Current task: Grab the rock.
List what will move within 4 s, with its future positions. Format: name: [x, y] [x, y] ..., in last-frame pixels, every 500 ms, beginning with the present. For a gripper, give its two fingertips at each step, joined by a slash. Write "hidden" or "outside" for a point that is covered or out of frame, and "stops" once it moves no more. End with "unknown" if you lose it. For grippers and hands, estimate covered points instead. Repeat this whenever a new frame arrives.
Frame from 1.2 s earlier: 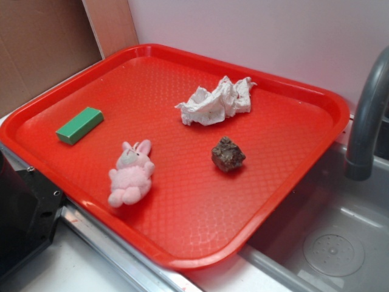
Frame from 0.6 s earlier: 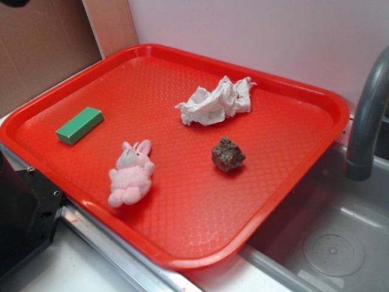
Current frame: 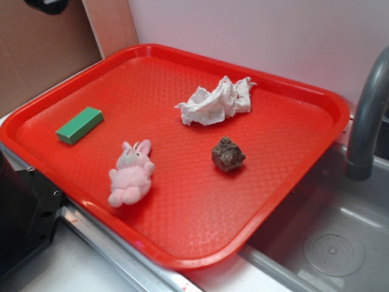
black robot gripper: [53, 12]/[87, 0] [93, 37]/[126, 5] [117, 80]/[151, 33] [151, 122]/[194, 80] [179, 151]/[221, 114] [200, 177]/[240, 142] [203, 180]/[237, 149] [178, 139]/[201, 113] [151, 99]/[167, 76]

